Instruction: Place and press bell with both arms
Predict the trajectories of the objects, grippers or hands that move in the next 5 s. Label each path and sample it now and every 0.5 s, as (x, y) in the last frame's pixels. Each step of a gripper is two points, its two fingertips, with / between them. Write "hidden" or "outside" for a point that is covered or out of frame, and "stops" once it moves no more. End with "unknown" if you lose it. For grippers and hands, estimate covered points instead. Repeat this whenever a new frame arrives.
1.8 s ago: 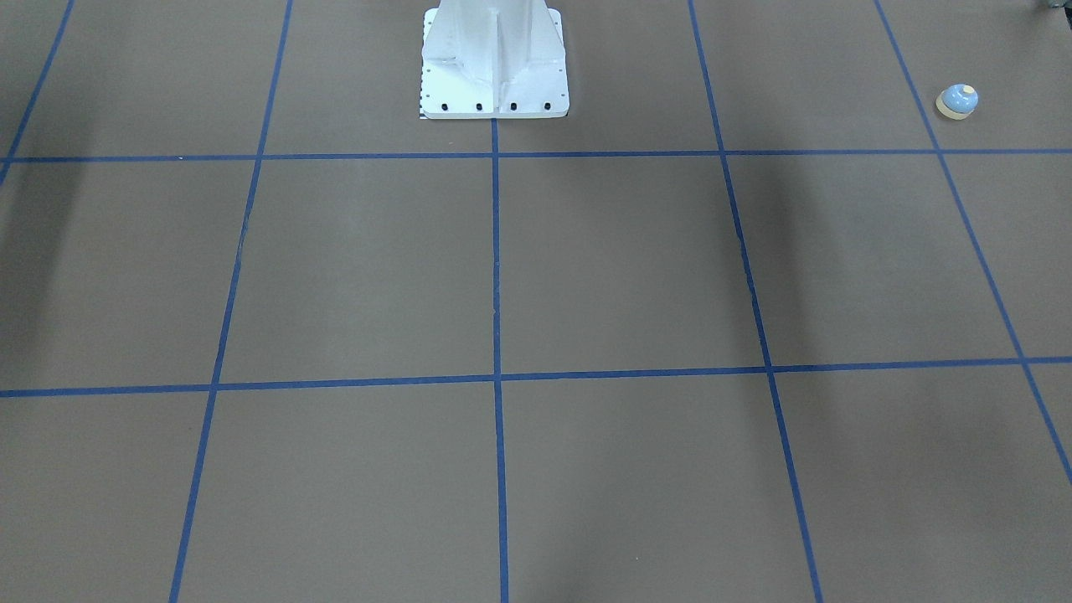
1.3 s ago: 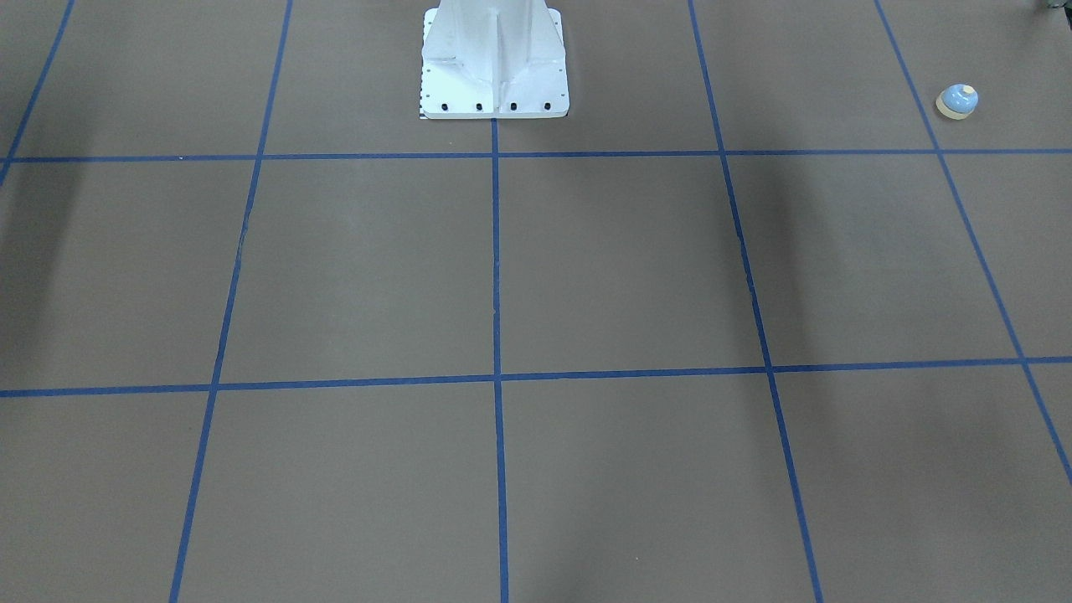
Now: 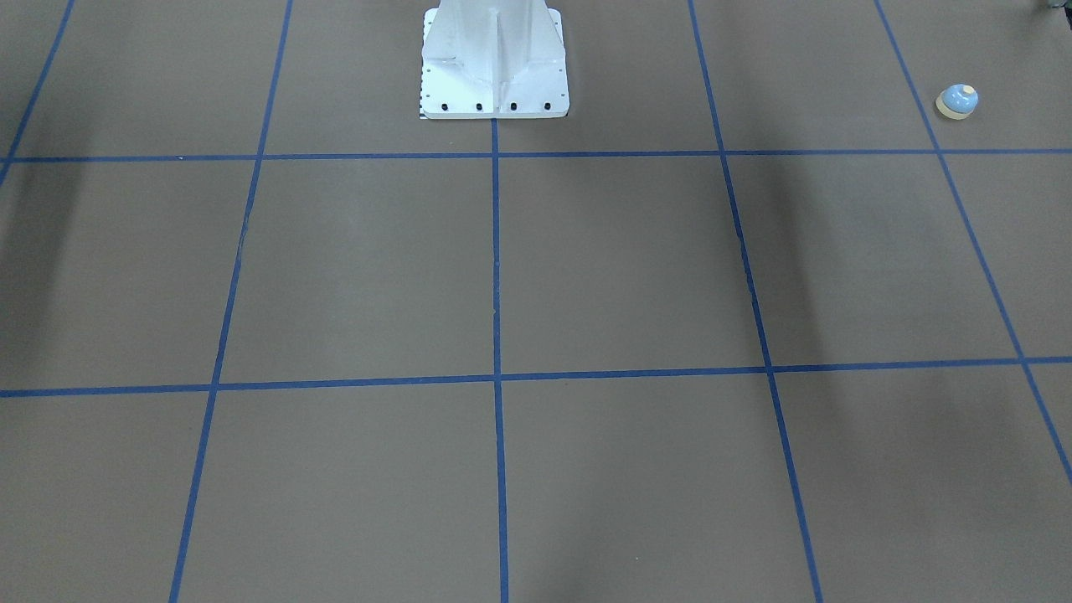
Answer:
robot's left gripper: outside outside outside outside outside outside outside (1055, 113)/(1035, 166) (1018, 80)/(1015, 134) (999, 69)/(1014, 119) (965, 83)/(986, 128)
robot's right gripper: outside outside outside outside outside outside outside outside (16, 285)/outside (95, 295)/(15, 318) (119, 297)/(40, 323)

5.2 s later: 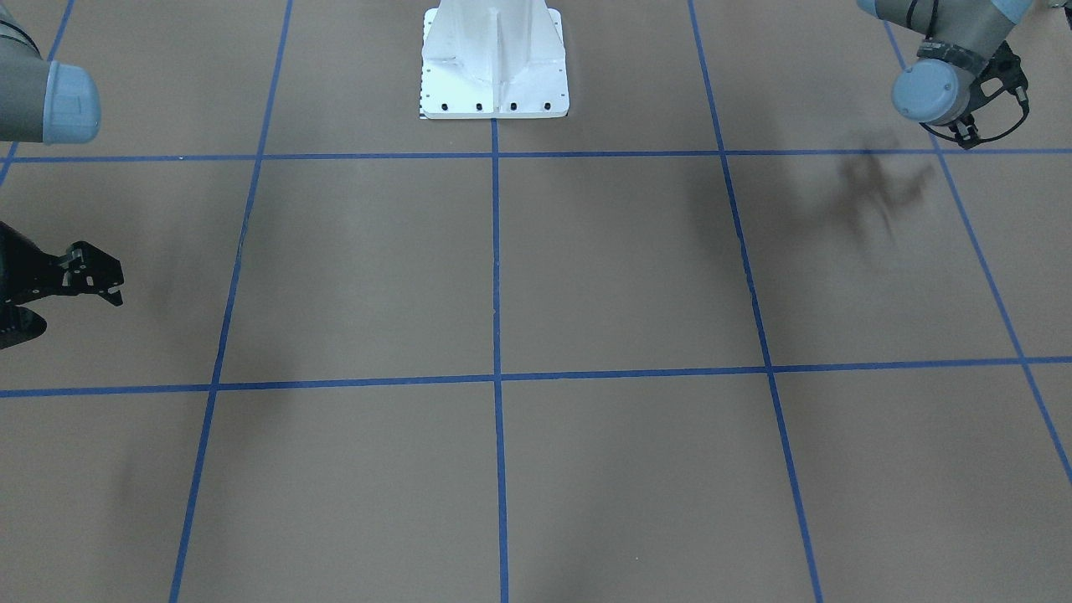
robot's left gripper: (950, 88)/(972, 131) (952, 90)/(975, 131) (959, 88)/(984, 128) (956, 81)/(983, 119) (955, 79)/(982, 114) (963, 82)/(986, 110) (975, 78)/(995, 101) (1013, 52)/(1031, 78) outside outside outside/(1061, 288)

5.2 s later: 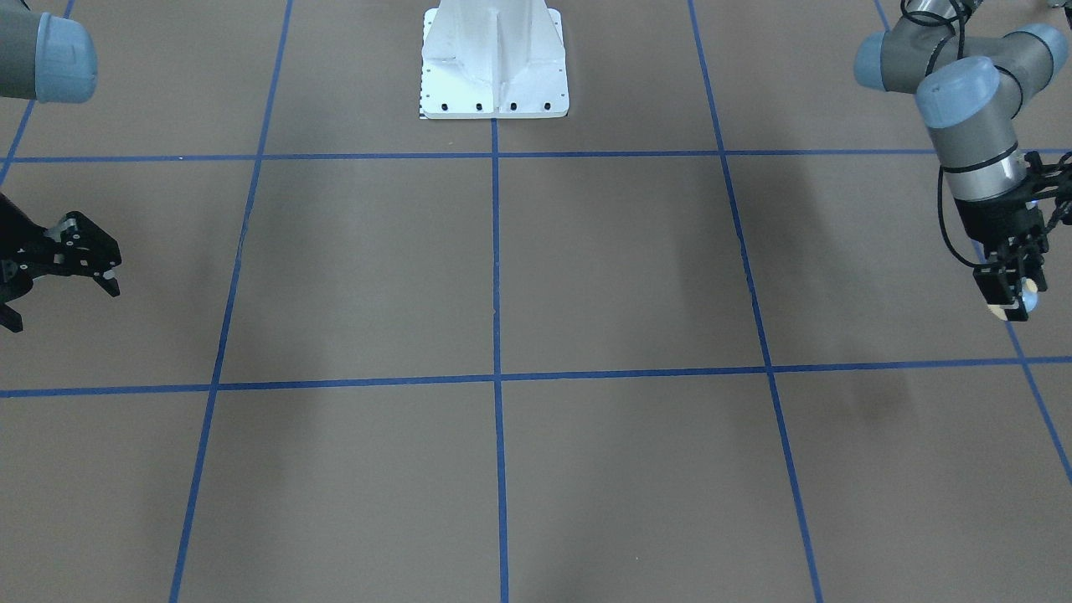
small blue bell: (1015, 298) (832, 294) (678, 288) (589, 276) (501, 264) (471, 276) (460, 294) (459, 301) (461, 305) stops
robot's left gripper: (1039, 293)/(1021, 319) (877, 324)/(841, 334) (689, 300)/(648, 296) (619, 290)/(578, 279) (513, 284)/(477, 264) (462, 292)/(430, 270) (461, 318)/(430, 296) (461, 324)/(430, 303) stops
robot's right gripper: (113, 291)/(24, 323) (125, 270)/(34, 305) (168, 246)/(83, 268) (213, 226)/(133, 245) (248, 210)/(171, 230) (254, 215)/(178, 234) stops

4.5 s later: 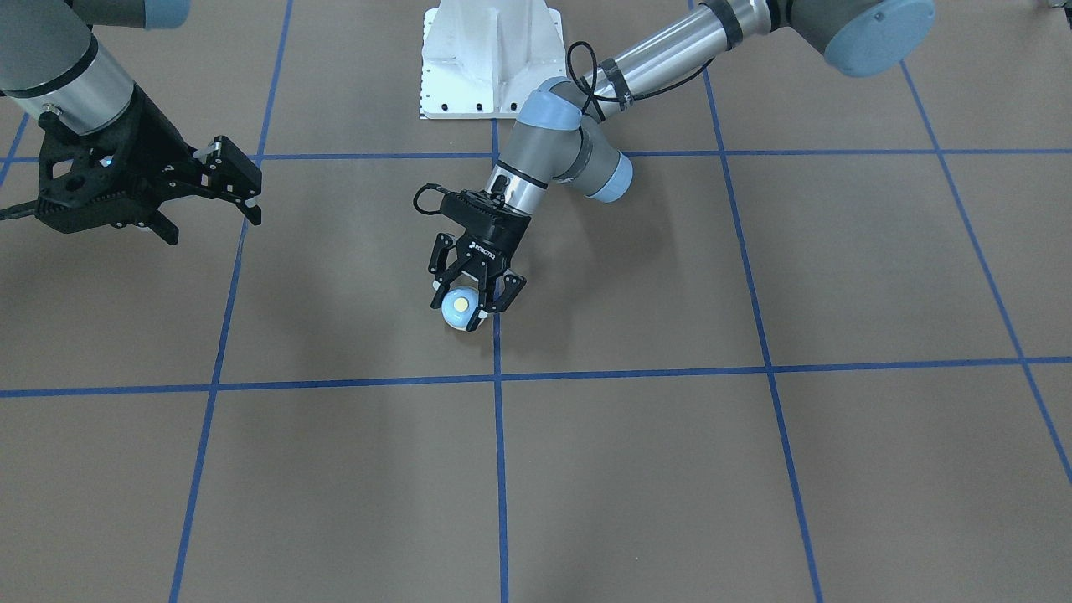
robot's left gripper: (466, 329)/(435, 309) (466, 329)/(435, 308) (469, 325)/(422, 294) (478, 352)/(425, 316) (591, 387)/(527, 357) (784, 399)/(714, 377) (900, 399)/(827, 376) (917, 399)/(844, 376) stops
robot's right gripper: (256, 221)/(180, 239) (258, 221)/(181, 239) (258, 222)/(181, 240) (264, 228)/(186, 246) (282, 257)/(205, 271) (328, 289)/(253, 296) (423, 299)/(370, 300) (447, 294)/(443, 294) (459, 306)/(458, 306) stops

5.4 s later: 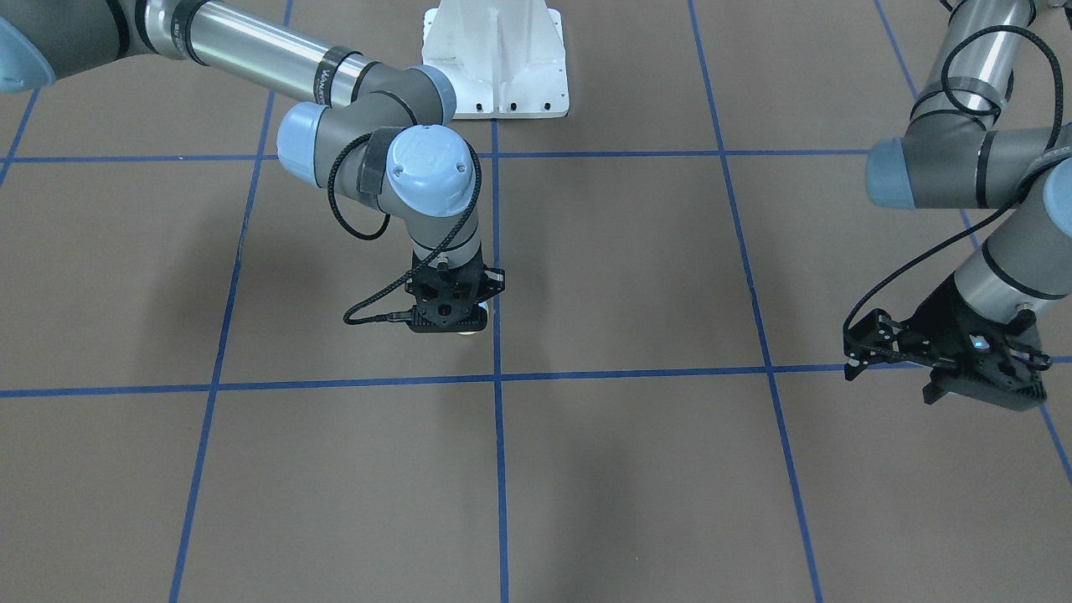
robot's left gripper: (922, 397)/(849, 375) (923, 397)/(850, 375) (930, 398)/(856, 376) (937, 400)/(862, 378) (980, 387)/(904, 368) (1034, 360)/(959, 346) outside/(1002, 340) outside outside outside outside
robot's right gripper: (460, 311)/(460, 311) (461, 311)/(461, 311) (466, 309)/(465, 309) (472, 306)/(456, 306) (406, 298)/(342, 299) (277, 309)/(202, 319) (182, 331)/(101, 336) outside outside outside outside

